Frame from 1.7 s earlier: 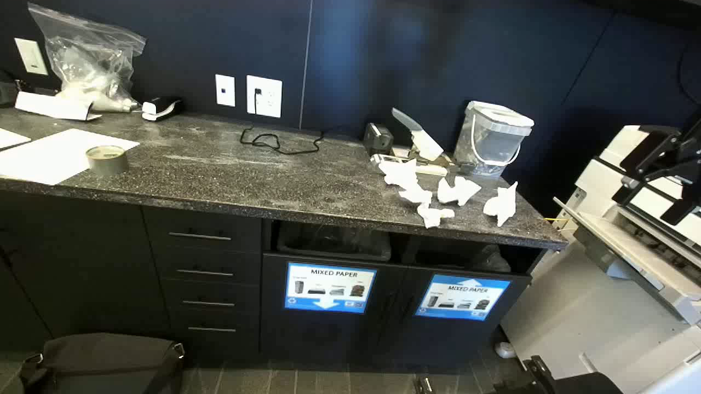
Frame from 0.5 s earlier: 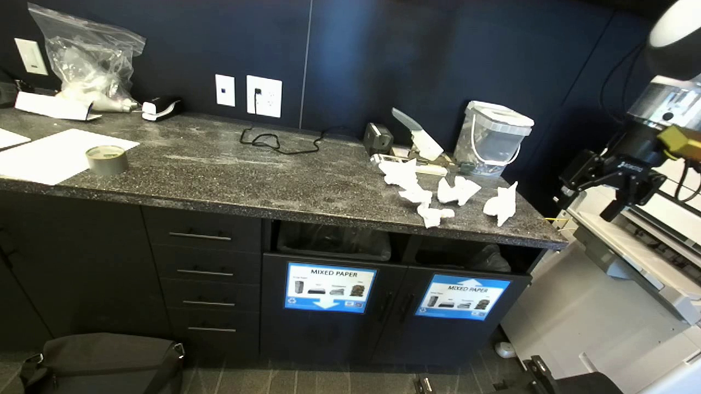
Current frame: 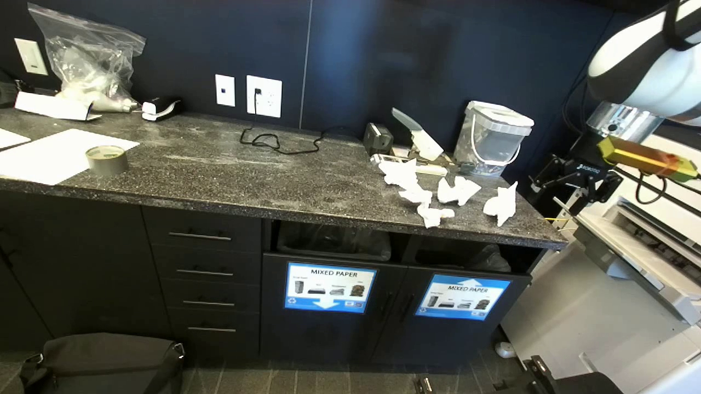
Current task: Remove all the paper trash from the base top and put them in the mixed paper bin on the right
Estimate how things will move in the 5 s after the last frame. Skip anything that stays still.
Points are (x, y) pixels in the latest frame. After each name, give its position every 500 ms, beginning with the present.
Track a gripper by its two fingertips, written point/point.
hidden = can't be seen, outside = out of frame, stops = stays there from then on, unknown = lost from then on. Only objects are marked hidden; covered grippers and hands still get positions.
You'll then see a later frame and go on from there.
crumpled white paper: (501, 205) (501, 205) (501, 205) (501, 205) (501, 205) (501, 206) (501, 207) (498, 210) (493, 215) (490, 222) (487, 232)
gripper: (572, 212)/(533, 202) (550, 208)/(514, 198) (538, 204)/(505, 195) (531, 208)/(500, 197) (521, 209)/(493, 198) (517, 215)/(489, 205) (510, 216)/(493, 209) (504, 219)/(498, 217) (497, 222)/(493, 221) (495, 231)/(491, 230) (491, 238)/(487, 238)

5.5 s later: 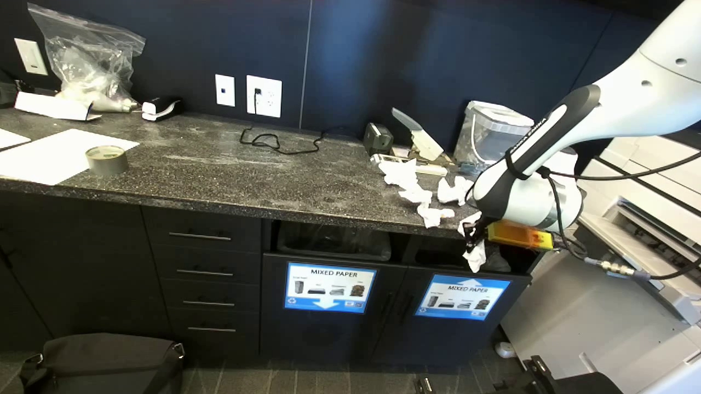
crumpled white paper: (473, 242) (465, 253) (458, 262) (457, 261) (456, 260) (452, 257) (451, 256) (449, 254) (446, 253) (444, 252) hidden
gripper: (473, 251)/(468, 250) (466, 262)/(462, 261) (457, 269)/(453, 268) (459, 271)/(455, 271) (451, 267)/(447, 267) (448, 263)/(444, 263) (447, 260)/(443, 260) (446, 259)/(442, 259) (440, 247)/(437, 247) (436, 248)/(433, 248) (440, 248)/(429, 248)

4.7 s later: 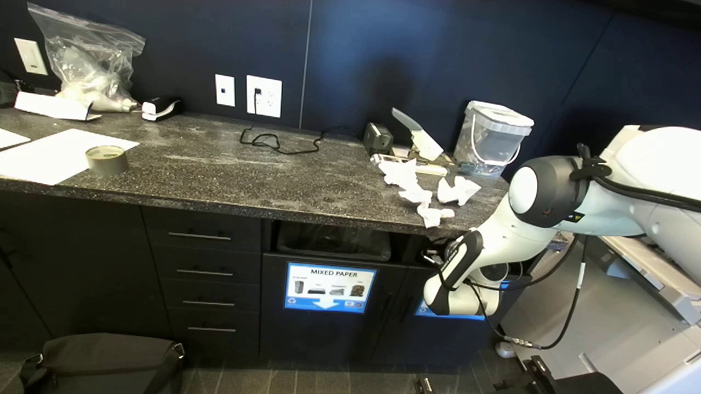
gripper: (436, 248)/(432, 248) (443, 248)/(427, 248) (448, 247)/(425, 249) (458, 250)/(434, 253) (464, 254)/(440, 259) (463, 242)/(440, 251) (459, 205)/(439, 215) (441, 182)/(423, 191) (429, 181)/(414, 192) (422, 186)/(410, 199) (423, 188)/(412, 204)

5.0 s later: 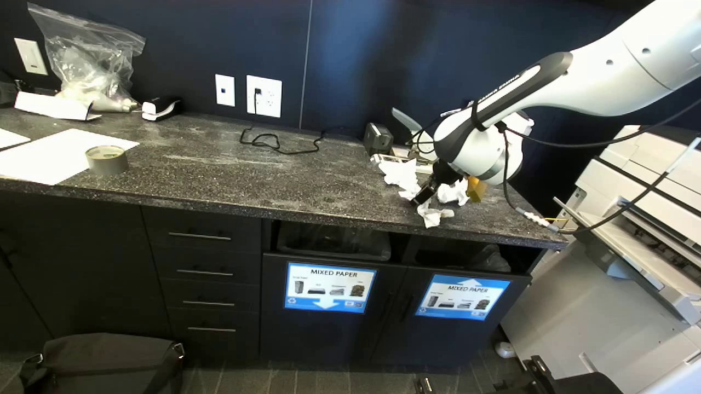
twisted crumpled white paper: (426, 207) (426, 207) (426, 207) (426, 210) (439, 218) (460, 230) (473, 256) (472, 278) (463, 286) (455, 276) (451, 270)
gripper: (423, 188)/(412, 204) (424, 190)/(415, 207) (421, 196)/(416, 207) (421, 207)/(420, 209) (433, 214)/(432, 216) (456, 226)/(455, 228) (470, 252)/(469, 254) (471, 274)/(469, 275) (466, 283)/(463, 284) (461, 268)/(458, 268) (458, 263)/(456, 263)

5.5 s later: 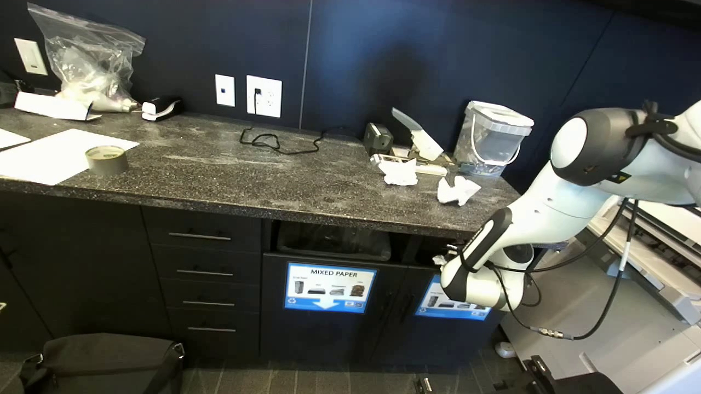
twisted crumpled white paper: (448, 263) (441, 257) (437, 255) (435, 255) hidden hidden hidden hidden hidden hidden hidden
gripper: (456, 261)/(453, 260) (446, 254)/(444, 253) (439, 253)/(437, 251) (441, 254)/(439, 252) (447, 258)/(433, 251) (452, 258)/(430, 250) (452, 256)/(428, 253) (449, 254)/(426, 257) (464, 236)/(442, 245) (459, 195)/(438, 203) (444, 174)/(422, 179)

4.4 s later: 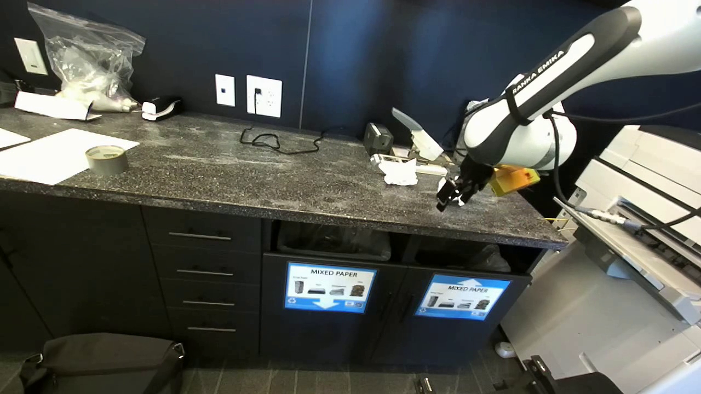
crumpled white paper: (400, 173) (400, 173) (400, 173) (400, 173) (400, 174) (398, 175) (395, 175) (391, 174) (386, 171) (385, 170) (392, 175)
gripper: (462, 201)/(441, 209) (447, 178)/(425, 183) (428, 166)/(406, 169) (412, 167)/(391, 169) (416, 167)/(394, 169) (414, 167)/(392, 169) (410, 170)/(388, 172) (405, 172)/(384, 175) (396, 174)/(384, 176) (391, 177)/(389, 177) (397, 182)/(396, 182)

